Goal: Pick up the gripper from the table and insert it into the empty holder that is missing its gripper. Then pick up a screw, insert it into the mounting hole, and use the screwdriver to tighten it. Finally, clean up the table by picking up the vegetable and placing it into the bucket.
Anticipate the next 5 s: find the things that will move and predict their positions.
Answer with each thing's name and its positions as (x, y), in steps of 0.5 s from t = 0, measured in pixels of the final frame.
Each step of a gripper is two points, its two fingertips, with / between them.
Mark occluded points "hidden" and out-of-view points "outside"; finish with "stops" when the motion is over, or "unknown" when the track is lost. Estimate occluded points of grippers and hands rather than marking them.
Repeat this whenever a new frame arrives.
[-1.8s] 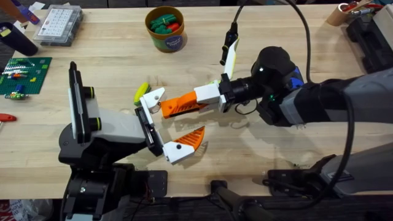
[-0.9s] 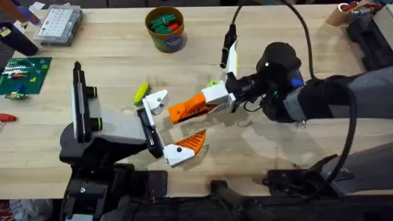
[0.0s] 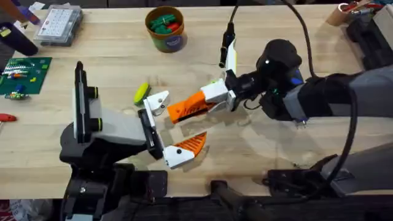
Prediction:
orange gripper finger: (184, 110) (180, 108) (179, 107) (177, 107) (175, 107) (174, 105) (172, 103) (171, 101) stops
robot's right gripper: (187, 109)/(187, 109) (182, 106)/(182, 106) (182, 106)/(182, 106) (179, 105)/(179, 105) (176, 105)/(176, 105) (174, 104)/(174, 104) (171, 101)/(171, 101) (169, 98)/(169, 98) (169, 97)/(169, 97) (168, 96)/(168, 96) (166, 96)/(166, 96)

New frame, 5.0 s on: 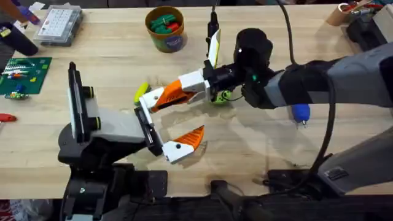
robot's left gripper: (187, 99)/(204, 128) (187, 99)/(204, 128) (187, 99)/(204, 128) (192, 105)/(207, 136) stops
robot's right gripper: (166, 96)/(166, 96) (165, 96)/(165, 96) (165, 95)/(165, 95) (156, 79)/(166, 96) (157, 79)/(167, 96) (171, 68)/(176, 87) (192, 75)/(193, 92) (196, 92)/(199, 108) (186, 94)/(190, 108) (184, 98)/(187, 109) (184, 99)/(185, 105)

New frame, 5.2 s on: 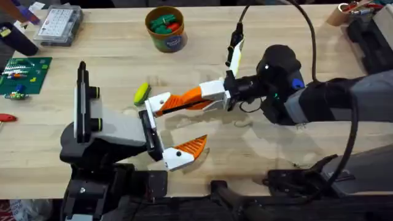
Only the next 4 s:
robot's right gripper: (184, 102)/(184, 102) (184, 102)/(184, 102) (183, 101)/(183, 101) (181, 99)/(181, 99) (175, 93)/(180, 106) (174, 91)/(180, 107) (184, 78)/(188, 92) (208, 47)/(215, 61) (240, 72)/(259, 73)

